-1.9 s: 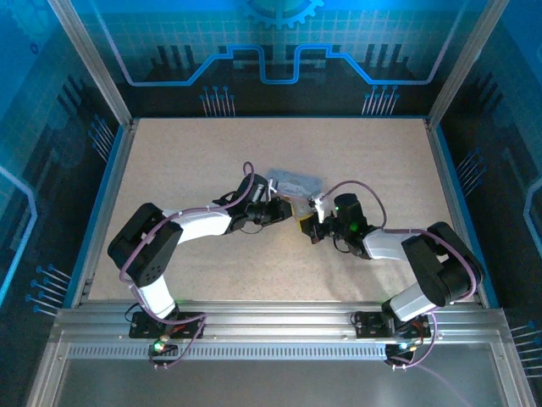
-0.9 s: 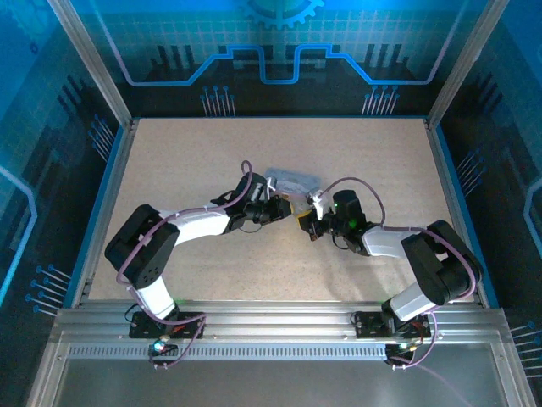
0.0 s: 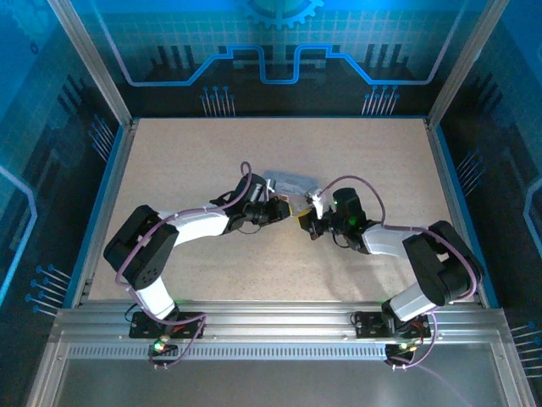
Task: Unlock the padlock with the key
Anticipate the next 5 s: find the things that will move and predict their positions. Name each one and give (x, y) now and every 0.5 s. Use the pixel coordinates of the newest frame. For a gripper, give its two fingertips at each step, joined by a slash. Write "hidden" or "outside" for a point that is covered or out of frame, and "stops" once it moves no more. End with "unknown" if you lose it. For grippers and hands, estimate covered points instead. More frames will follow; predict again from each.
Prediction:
small blue padlock: (290, 205) (287, 204) (285, 203) (286, 203) (290, 207) (293, 216) (293, 220) (292, 223) stops
small metal key: (297, 214) (295, 213) (292, 212) (292, 211) (295, 215) (299, 222) (300, 226) (298, 230) stops
robot's left gripper: (286, 214)/(290, 213) (284, 213)/(288, 211) (283, 212)/(287, 210) (283, 212)/(287, 210) (288, 216)/(292, 214) (288, 223)/(298, 218) (276, 221)/(288, 215) (274, 225)/(282, 218) (282, 227)/(289, 220) (286, 233)/(291, 226) (288, 232)/(292, 225)
robot's right gripper: (297, 217)/(297, 217) (294, 215)/(294, 215) (291, 214)/(291, 214) (290, 213)/(290, 213) (295, 218)/(295, 218) (298, 224)/(298, 224) (299, 226)/(300, 226) (299, 230)/(299, 230) stops

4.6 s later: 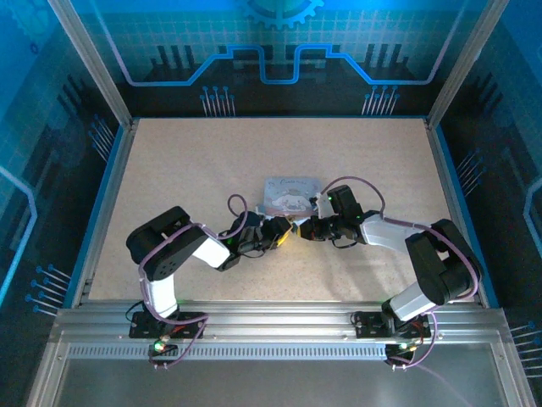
robot's right gripper: (299, 233)/(299, 233) (298, 232)/(299, 232) (297, 231)/(297, 231) (297, 230)/(298, 231) (299, 228)/(306, 230) (310, 211)/(323, 207) (313, 222)/(332, 197) (305, 244)/(315, 213) (298, 250)/(302, 226) (299, 240)/(301, 227) (294, 231)/(295, 224)

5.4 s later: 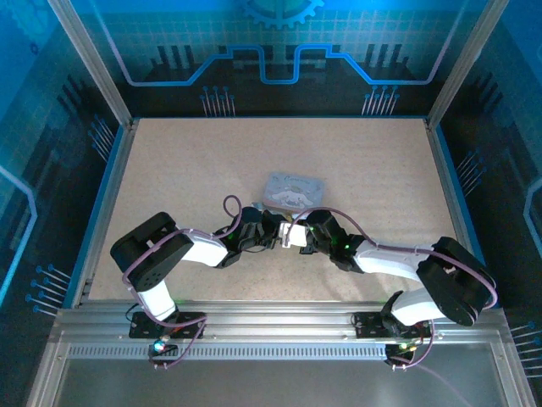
small blue padlock: hidden hidden hidden hidden (290, 219) (296, 216) (302, 215) (304, 216) (303, 218) (303, 217) (304, 214)
small metal key: hidden hidden hidden hidden (295, 224) (302, 222) (308, 222) (309, 224) (306, 227) (304, 225) (302, 221)
robot's left gripper: (289, 223)/(289, 222) (287, 222)/(288, 221) (288, 221)/(288, 220) (288, 221)/(289, 221) (285, 227)/(289, 219) (248, 207)/(260, 193) (251, 192)/(268, 183) (262, 193)/(279, 186) (264, 195)/(279, 187) (262, 197)/(277, 190) (262, 199)/(276, 192)
robot's right gripper: (294, 230)/(295, 225) (294, 225)/(294, 225) (294, 224)/(294, 224) (294, 225)/(294, 225) (297, 224)/(297, 224) (303, 223)/(303, 223) (309, 221)/(310, 221) (311, 224)/(311, 224) (317, 226)/(323, 228) (313, 201)/(320, 202) (312, 199)/(320, 200)

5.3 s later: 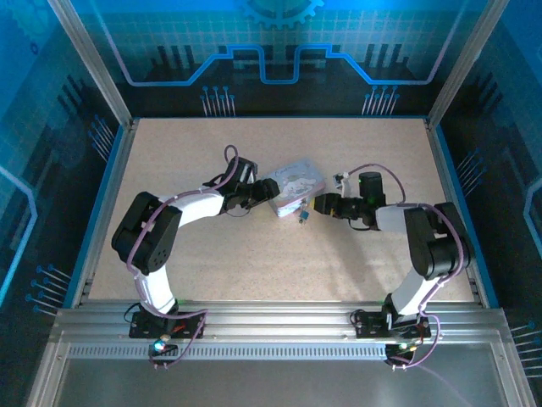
small blue padlock: (304, 214) (303, 214) (302, 214) (303, 212) (306, 210) (310, 207) (315, 207) (326, 227) (324, 252) (317, 254) (317, 254)
small metal key: (302, 221) (301, 221) (300, 220) (300, 220) (303, 217) (306, 214) (311, 213) (323, 235) (324, 261) (319, 263) (318, 263)
robot's left gripper: (262, 199)/(276, 192) (262, 199)/(276, 192) (263, 199)/(277, 192) (263, 200)/(277, 192) (263, 200)/(277, 192) (263, 200)/(277, 192) (259, 199)/(275, 191) (233, 191)/(257, 185) (217, 192)/(242, 186) (208, 191)/(234, 183) (180, 190)/(210, 183)
robot's right gripper: (311, 204)/(317, 206) (306, 207)/(310, 209) (303, 209)/(307, 211) (303, 207)/(305, 209) (306, 208)/(306, 208) (310, 204)/(310, 204) (320, 200)/(320, 200) (334, 221)/(334, 221) (325, 251)/(326, 251) (318, 240)/(327, 240) (351, 200)/(375, 201)

